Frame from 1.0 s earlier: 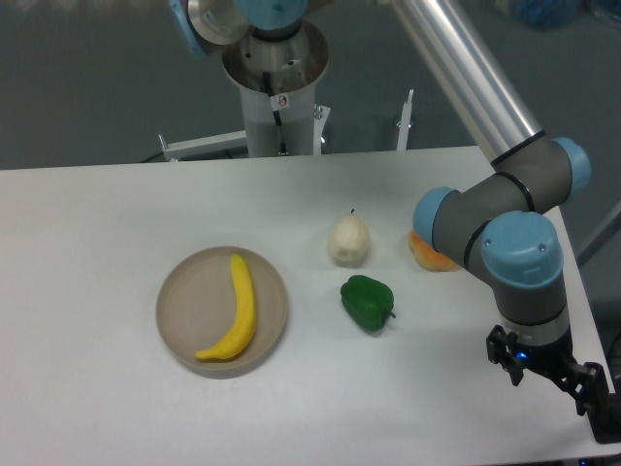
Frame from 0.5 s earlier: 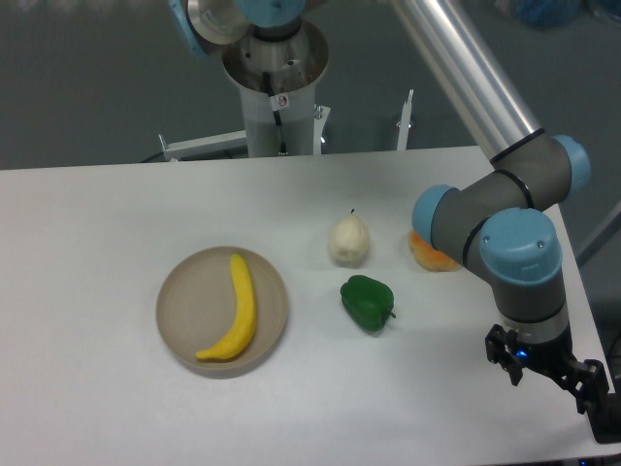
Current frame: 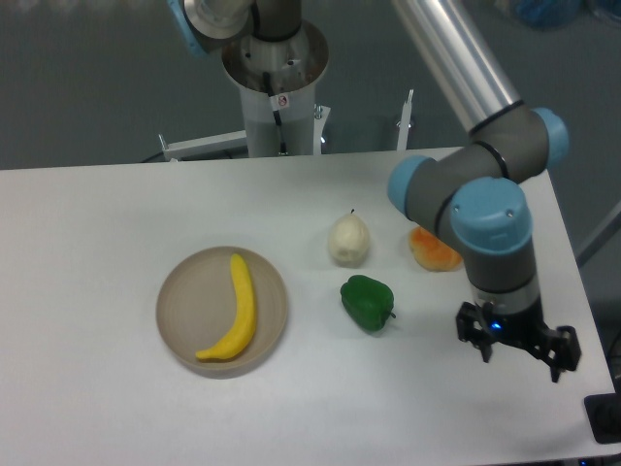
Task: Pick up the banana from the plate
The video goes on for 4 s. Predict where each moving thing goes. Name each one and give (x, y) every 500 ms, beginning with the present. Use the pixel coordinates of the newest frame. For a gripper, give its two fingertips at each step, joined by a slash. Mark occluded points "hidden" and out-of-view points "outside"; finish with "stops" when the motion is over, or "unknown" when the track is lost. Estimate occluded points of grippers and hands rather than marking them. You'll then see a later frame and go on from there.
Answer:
yellow banana: (239, 315) (239, 315) (239, 315) (239, 315) (238, 314) (236, 314) (244, 311) (313, 308) (401, 305)
gripper: (559, 376)/(495, 356) (419, 331)/(360, 320) (319, 302)/(267, 287) (286, 306)/(237, 294) (270, 309)/(222, 297) (261, 309)/(238, 303) (259, 308)/(240, 303) (336, 303)/(315, 297) (439, 298)/(416, 290)

